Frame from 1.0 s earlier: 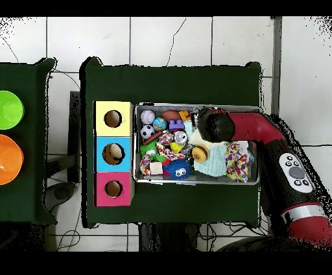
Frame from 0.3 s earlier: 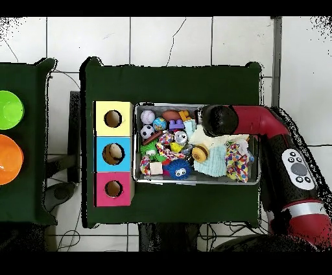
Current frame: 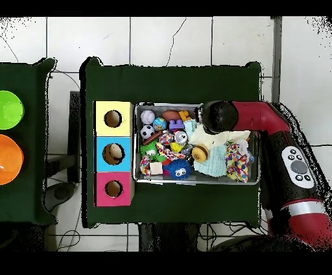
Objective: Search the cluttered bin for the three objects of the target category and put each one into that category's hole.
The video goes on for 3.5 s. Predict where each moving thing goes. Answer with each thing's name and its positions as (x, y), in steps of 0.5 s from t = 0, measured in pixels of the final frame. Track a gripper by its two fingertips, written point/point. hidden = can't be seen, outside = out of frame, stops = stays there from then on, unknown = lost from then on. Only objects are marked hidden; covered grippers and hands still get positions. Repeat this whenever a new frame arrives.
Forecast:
robot gripper: (207, 114)/(207, 125) (213, 108)/(213, 120) (216, 112)/(216, 120) (203, 118)/(204, 124) (184, 121)/(186, 129) (199, 110)/(200, 123) (221, 108)/(222, 121) (216, 110)/(217, 123)

